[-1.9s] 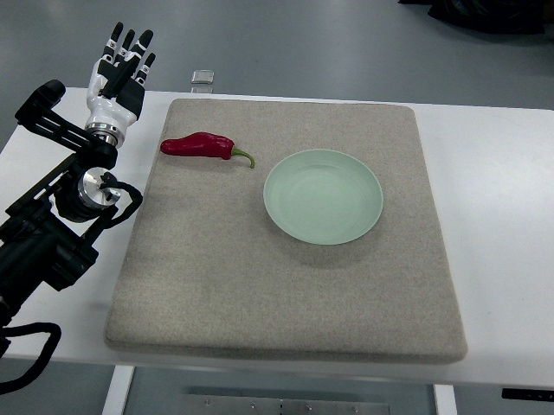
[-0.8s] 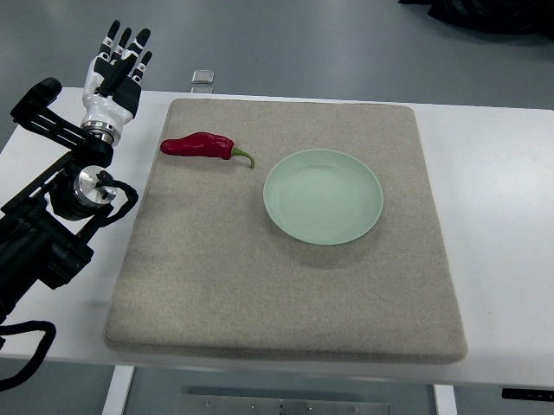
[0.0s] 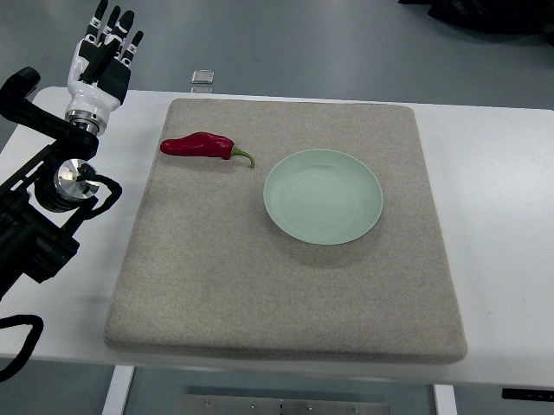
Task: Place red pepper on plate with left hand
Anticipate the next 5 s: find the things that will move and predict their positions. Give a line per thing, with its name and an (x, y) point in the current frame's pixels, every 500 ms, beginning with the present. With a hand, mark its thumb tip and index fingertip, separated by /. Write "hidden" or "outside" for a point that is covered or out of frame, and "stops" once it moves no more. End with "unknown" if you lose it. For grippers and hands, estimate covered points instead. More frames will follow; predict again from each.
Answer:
black and white robot hand: (130, 13)/(105, 0) (145, 30)/(119, 18) (175, 50)/(146, 26) (218, 66)/(188, 3) (239, 114)/(235, 42) (215, 146)/(234, 80) (207, 155)/(227, 93) (204, 159)/(223, 107) (213, 160)/(229, 125) (213, 160)/(227, 137) (215, 158)/(227, 138)

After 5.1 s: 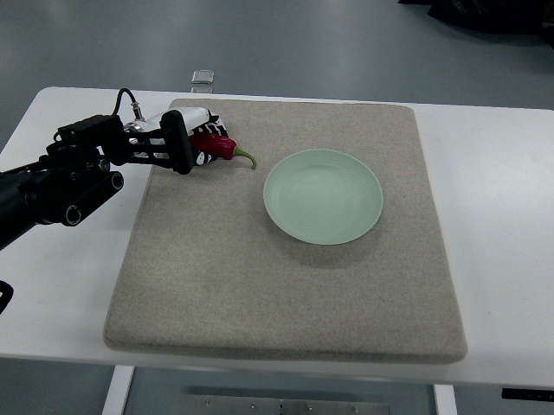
red pepper: (207, 146) (208, 142) (229, 130) (287, 136) (317, 164) (322, 177) (319, 183) (316, 183) (320, 170) stops
black and white robot hand: (216, 158)/(228, 138) (217, 154)/(227, 135) (237, 143)/(247, 121) (293, 149)/(306, 127) (321, 178)/(338, 157) (325, 191)/(343, 171) (323, 197)/(340, 176) (319, 198)/(336, 177) (318, 195)/(350, 134) (301, 130)/(302, 65) (273, 65)/(241, 11)

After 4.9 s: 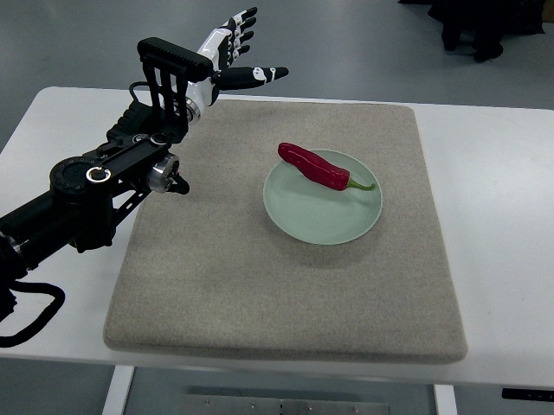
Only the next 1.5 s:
black and white robot hand: (287, 72)/(255, 10) (233, 43)/(198, 14) (191, 28)/(157, 23) (177, 35)/(147, 33)

